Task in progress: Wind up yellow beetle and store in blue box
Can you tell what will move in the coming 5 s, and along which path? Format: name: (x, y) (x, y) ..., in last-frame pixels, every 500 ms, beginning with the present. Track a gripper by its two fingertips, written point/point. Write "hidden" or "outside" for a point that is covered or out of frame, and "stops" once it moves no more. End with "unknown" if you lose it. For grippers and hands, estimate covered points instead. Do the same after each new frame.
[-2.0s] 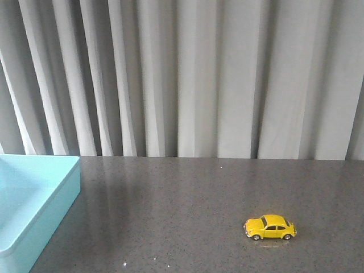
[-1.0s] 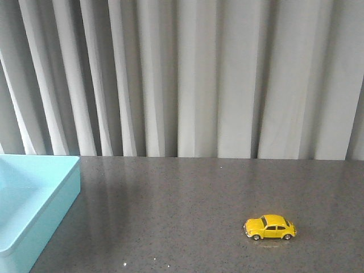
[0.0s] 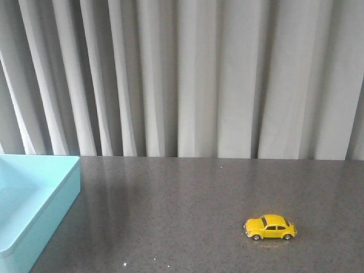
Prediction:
yellow toy beetle car: (270, 227) (270, 227) (270, 227) (270, 227) (270, 227) (270, 227) (270, 227) (270, 227) (268, 226) (270, 227) (314, 228)
robot's left gripper: outside outside outside outside outside (6, 252)/(37, 267) (6, 252)/(37, 267) (5, 253)/(36, 269) (5, 257)/(36, 272) (5, 258)/outside (3, 262)/outside
robot's right gripper: outside outside outside outside outside (307, 239)/(339, 237) (269, 215)/(296, 214) (265, 222)/(289, 224) (261, 222)/(285, 223) (265, 223)/(289, 227) (313, 224)/(338, 228)

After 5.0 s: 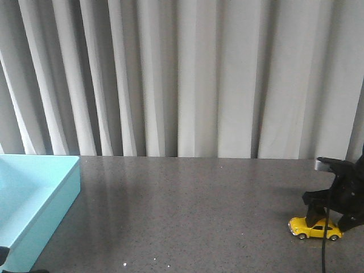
yellow toy beetle car: (315, 228) (240, 227) (164, 225) (89, 224) (91, 224) (92, 225) (93, 225) (93, 225) (92, 225) (91, 227) (53, 216)
robot's left gripper: (3, 263)/outside (2, 266)/outside (2, 266)/outside (2, 266)/outside outside (48, 217)/(72, 233) (82, 201)/(95, 220) (91, 215)/(99, 233) (93, 220)/(100, 238) (96, 222)/(101, 234) (82, 174)/(93, 184)
robot's right gripper: (314, 224)/(339, 228) (328, 221)/(352, 226) (336, 144)/(363, 147) (284, 115)/(318, 109) (278, 206)/(312, 198) outside outside stops

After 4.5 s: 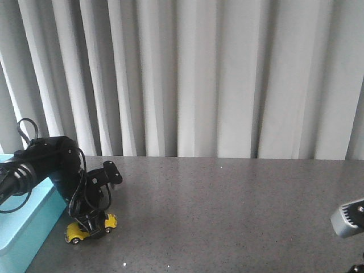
yellow toy beetle car: (91, 227) (53, 216) (15, 205) (1, 214) (7, 220) (10, 222) stops
robot's left gripper: (96, 222)/(101, 234) (82, 174)/(92, 184) outside/(11, 175) outside/(16, 209) outside/(20, 213) outside/(12, 196) outside outside outside outside outside

